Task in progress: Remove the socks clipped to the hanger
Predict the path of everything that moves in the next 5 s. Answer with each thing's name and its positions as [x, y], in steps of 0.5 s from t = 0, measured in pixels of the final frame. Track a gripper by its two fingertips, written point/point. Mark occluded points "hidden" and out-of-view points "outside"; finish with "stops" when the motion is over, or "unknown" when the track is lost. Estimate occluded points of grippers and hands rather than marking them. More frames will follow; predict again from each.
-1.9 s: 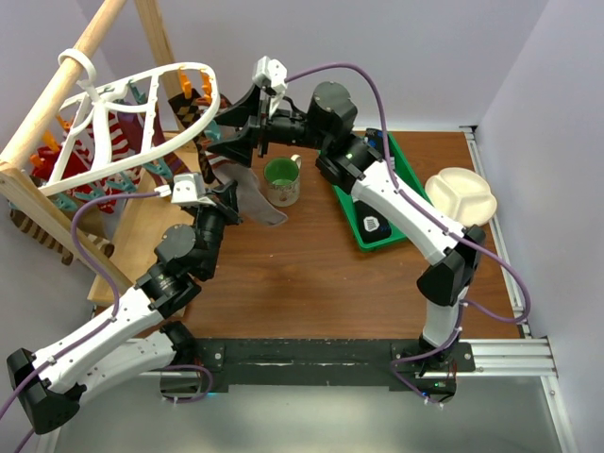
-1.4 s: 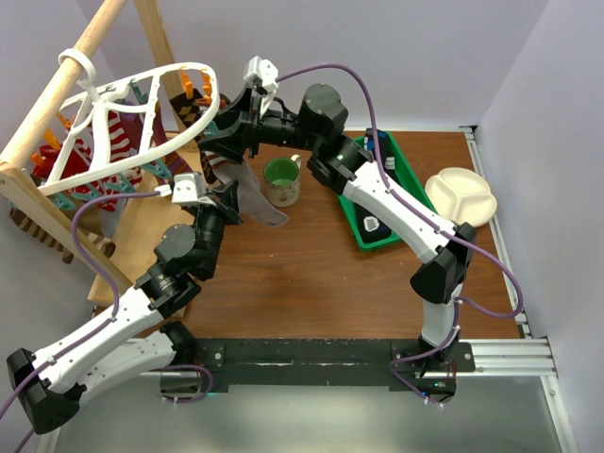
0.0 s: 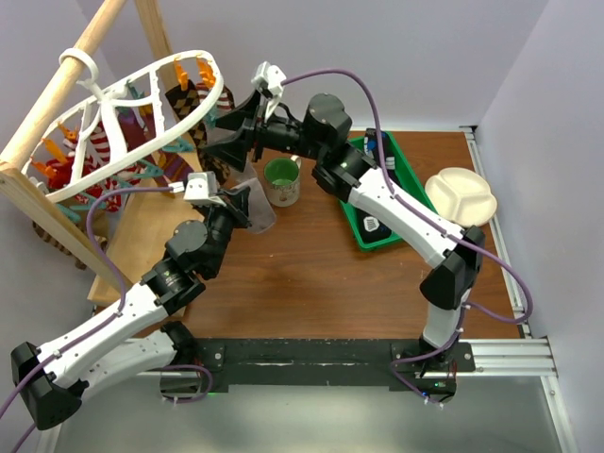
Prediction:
grey sock with striped cuff: [253, 201] [301, 202] [350, 203] [379, 205] [372, 202] [370, 201] [370, 201] [370, 201] [370, 201] hidden hidden
grey sock with striped cuff: [225, 129] [220, 123] [216, 116] [219, 117] [221, 124] [225, 128] [228, 136] [231, 141] [237, 149] [245, 160] [246, 178]
brown argyle sock: [217, 130] [211, 125] [205, 120] [209, 122] [211, 126] [218, 130] [222, 133] [224, 134] [226, 136] [226, 138] [228, 149]
brown argyle sock: [195, 128] [189, 126] [183, 124] [187, 126] [188, 127] [195, 130] [199, 133] [202, 134] [205, 136] [208, 139] [212, 149]
robot's left gripper: [246, 185]/[246, 185] [268, 190]/[268, 190] [350, 181]/[350, 181] [377, 177]/[389, 182] [364, 176]/[390, 187] [327, 198]/[353, 209] [254, 239]/[281, 238] [226, 249]/[254, 242] [227, 242]/[256, 237] [227, 227]/[257, 226] [225, 212]/[255, 217]
robot's right gripper: [203, 147]/[213, 123] [276, 159]/[304, 146] [384, 158]/[419, 159] [382, 164]/[420, 166] [366, 170]/[403, 168] [333, 175]/[368, 168] [257, 166]/[279, 153] [229, 157]/[243, 146] [237, 156]/[237, 156] [252, 175]/[252, 175] [251, 197]/[251, 197]

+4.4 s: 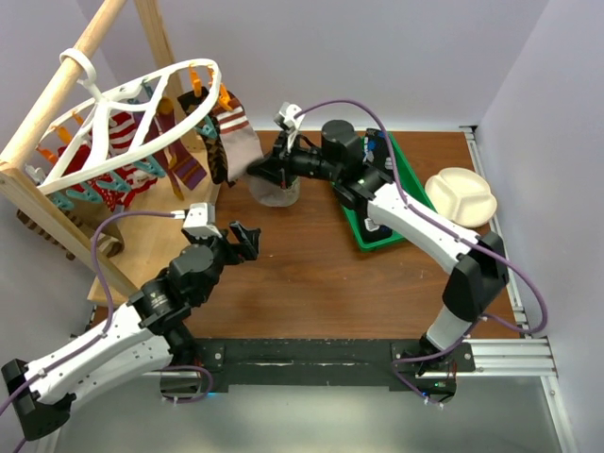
grey sock with striped cuff: [245, 156] [246, 173] [246, 184] [246, 187] [246, 190] [245, 190] [245, 190] [243, 187] [242, 183] [252, 204] [259, 215]
brown argyle sock: [226, 136] [228, 146] [231, 153] [231, 155] [229, 156] [228, 156] [228, 156] [227, 156] [229, 154] [231, 153] [228, 145]
brown argyle sock: [207, 137] [211, 147] [215, 153] [215, 153] [214, 154] [214, 154] [214, 154] [214, 154] [214, 153] [216, 150] [212, 143]
robot's left gripper: [227, 229]/[257, 228] [225, 215]/[255, 219] [223, 204]/[250, 209] [232, 197]/[249, 201] [243, 198]/[243, 198] [242, 199]/[242, 199] [244, 199]/[244, 199] stops
robot's right gripper: [249, 169]/[249, 169] [252, 193]/[252, 193] [250, 203]/[250, 203] [249, 208]/[249, 208] [248, 215]/[249, 205] [257, 191]/[264, 168] [231, 151]/[237, 126] [215, 133]/[220, 109] [206, 128]/[210, 108] [203, 115]/[204, 114] [204, 135]/[212, 114]

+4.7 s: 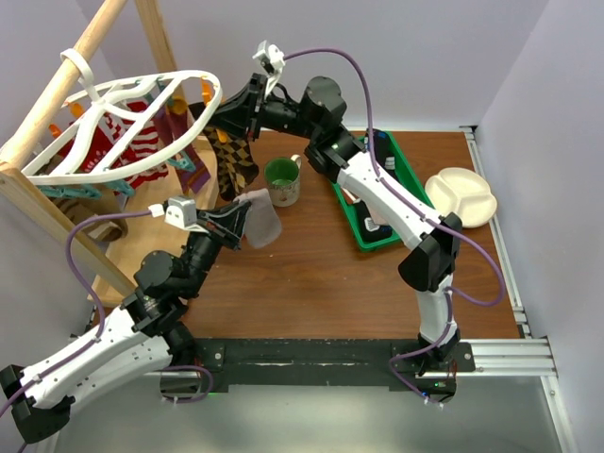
grey sock with striped cuff: [258, 216] [259, 214] [277, 213] [332, 202] [372, 201] stops
brown argyle sock: [232, 153] [226, 141] [225, 133] [215, 123] [208, 118] [207, 117] [210, 119] [214, 122] [217, 124] [224, 126] [235, 126]
brown argyle sock: [217, 149] [209, 139] [204, 132] [193, 124] [186, 120] [184, 119] [187, 120] [190, 122] [193, 125] [198, 126] [203, 124]
robot's left gripper: [248, 199]/[248, 199] [247, 199]/[247, 199] [263, 198]/[263, 198] [331, 190]/[331, 190] [381, 178]/[385, 181] [357, 165]/[380, 174] [300, 196]/[324, 199] [246, 226]/[271, 221] [218, 242]/[244, 233] [212, 244]/[239, 235] [213, 233]/[240, 225]
robot's right gripper: [204, 118]/[204, 116] [210, 138]/[220, 113] [257, 153]/[282, 136] [349, 137]/[385, 144] [391, 147]/[427, 161] [364, 150]/[402, 160] [310, 142]/[344, 143] [244, 134]/[267, 125] [226, 142]/[243, 135] [215, 138]/[221, 135] [237, 143]/[237, 143]

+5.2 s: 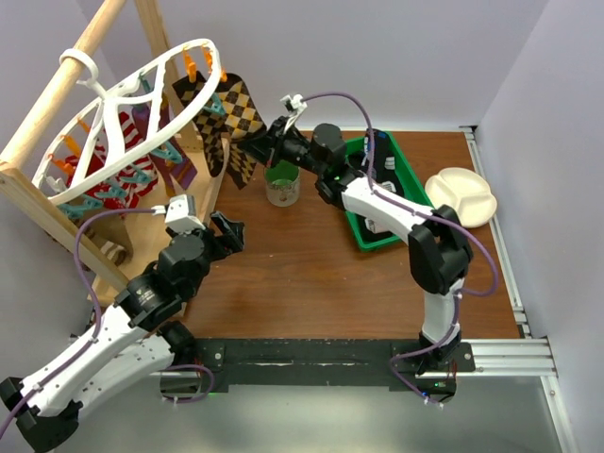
brown argyle sock: [238, 126] [235, 146] [232, 166] [232, 178] [235, 186] [236, 192] stops
brown argyle sock: [204, 124] [209, 133] [215, 142] [218, 148] [222, 151] stops
robot's left gripper: [213, 229]/[241, 222] [217, 214]/[246, 213] [224, 205]/[255, 211] [246, 208]/[246, 208] [244, 217]/[244, 217] [248, 229]/[248, 229] stops
robot's right gripper: [239, 145]/[239, 145] [243, 178]/[243, 178] [228, 205]/[228, 205] [226, 199]/[226, 199] [233, 192]/[241, 176] [243, 144]/[248, 127] [230, 120]/[231, 104] [221, 109]/[221, 92] [215, 111]/[215, 96] [206, 112]/[207, 96] [202, 113]/[203, 100]

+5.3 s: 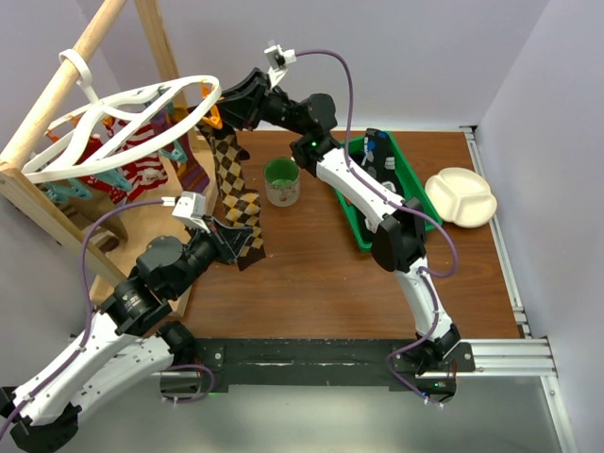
brown argyle sock: [239, 195] [246, 256] [246, 250] [276, 238] [329, 221] [359, 212] [371, 210] [377, 210] stops
brown argyle sock: [224, 152] [225, 152] [218, 136] [215, 129] [214, 128] [211, 126] [208, 125] [205, 122] [201, 121] [199, 118] [198, 115]
robot's left gripper: [251, 228]/[251, 228] [250, 228]/[250, 228] [250, 228]/[250, 228] [260, 224]/[260, 224] [326, 221]/[326, 221] [397, 199]/[397, 199] [369, 180]/[387, 187] [354, 178]/[374, 186] [294, 223]/[315, 226] [252, 239]/[274, 237] [229, 242]/[252, 237]
robot's right gripper: [202, 108]/[202, 104] [201, 109]/[201, 103] [205, 123]/[210, 106] [241, 144]/[258, 133] [331, 144]/[360, 144] [404, 148]/[434, 156] [384, 153]/[418, 161] [353, 154]/[387, 157] [279, 141]/[305, 133] [226, 123]/[242, 105] [226, 133]/[242, 119]

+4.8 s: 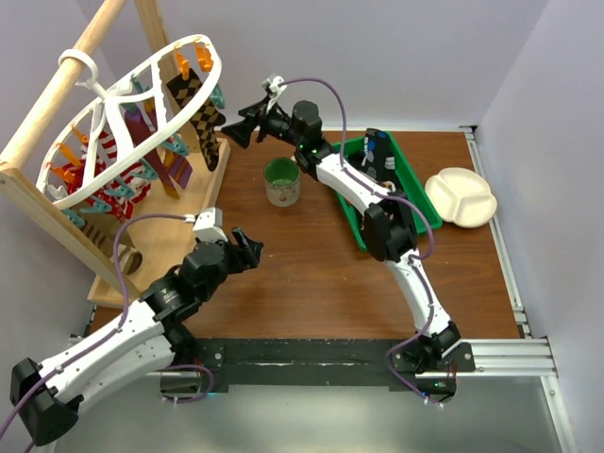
brown argyle sock: [198, 116] [197, 114] [196, 112] [197, 111] [198, 110] [206, 111] [233, 122] [242, 145] [242, 154] [241, 163] [241, 167]
robot's left gripper: [239, 246]/[260, 242] [226, 225]/[250, 218] [209, 171]/[235, 162] [194, 156]/[220, 147] [192, 137]/[217, 131] [217, 125]/[217, 125] [249, 143]/[249, 143] [254, 170]/[254, 170] [254, 182]/[254, 182] [255, 193]/[255, 193] [256, 198]/[256, 198]
robot's right gripper: [223, 129]/[238, 113] [234, 130]/[252, 116] [257, 109]/[277, 95] [258, 113]/[278, 100] [258, 117]/[277, 105] [260, 116]/[279, 104] [264, 116]/[284, 102] [269, 122]/[285, 105] [264, 113]/[274, 93] [248, 113]/[254, 96] [232, 97]/[240, 81]

